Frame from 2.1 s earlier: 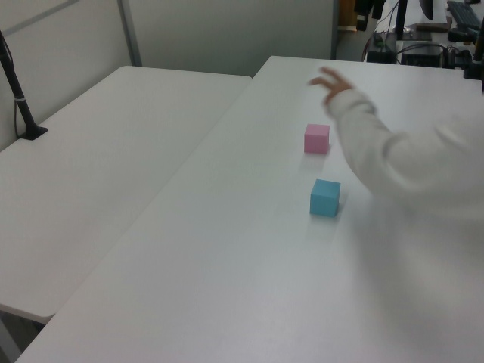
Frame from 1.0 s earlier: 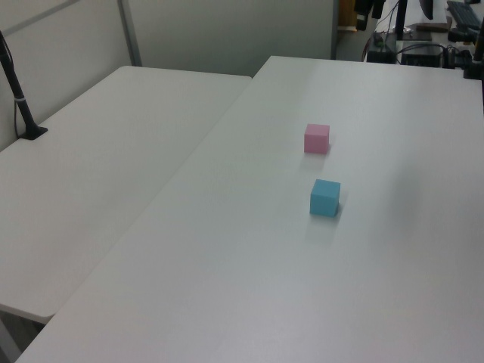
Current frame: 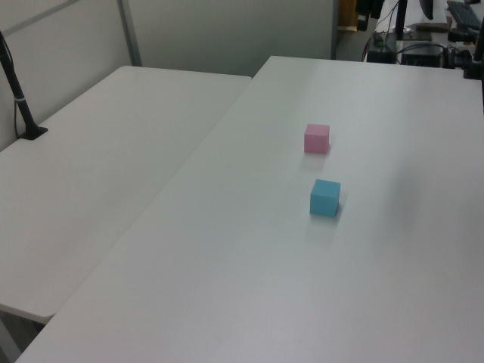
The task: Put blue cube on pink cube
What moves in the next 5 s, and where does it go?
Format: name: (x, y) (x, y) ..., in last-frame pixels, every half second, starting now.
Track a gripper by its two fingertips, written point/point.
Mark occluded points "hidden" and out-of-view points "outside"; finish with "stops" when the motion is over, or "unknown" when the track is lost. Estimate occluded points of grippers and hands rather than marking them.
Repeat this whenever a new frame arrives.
gripper: (375, 18)/(362, 30) (374, 19)/(362, 33) (377, 21)/(368, 36) (379, 22)/(371, 37) (378, 27)/(372, 42) (365, 51)/(362, 63) (339, 101)/(339, 114) (324, 146)/(321, 162) (326, 169)/(322, 187) (331, 179)/(327, 198) (329, 193)/(326, 208)

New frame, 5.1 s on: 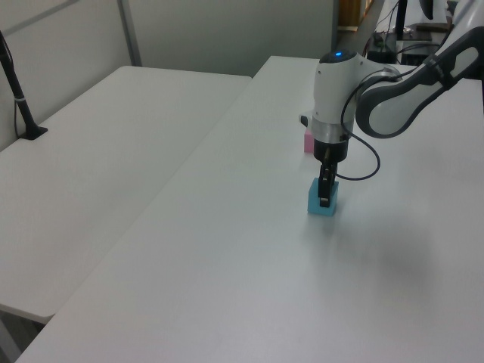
blue cube: (323, 197) (321, 175) (327, 138) (335, 95) (331, 90) (323, 102) (320, 111) (320, 114) (319, 118) stops
gripper: (328, 192)/(324, 206) (321, 177)/(316, 190) (336, 125)/(331, 138) (342, 85)/(338, 96) (338, 85)/(334, 95) (328, 100)/(323, 111) (326, 107)/(321, 118) (324, 111)/(319, 121) (325, 113)/(320, 124) (327, 108)/(320, 126) (325, 104)/(318, 121)

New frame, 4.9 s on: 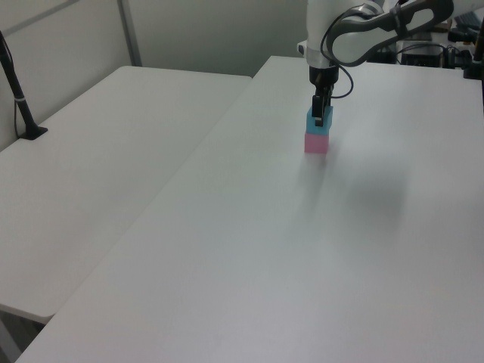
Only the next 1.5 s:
gripper: (327, 108)/(320, 125) (339, 74)/(328, 90) (377, 28)/(361, 42) (381, 21)/(366, 35)

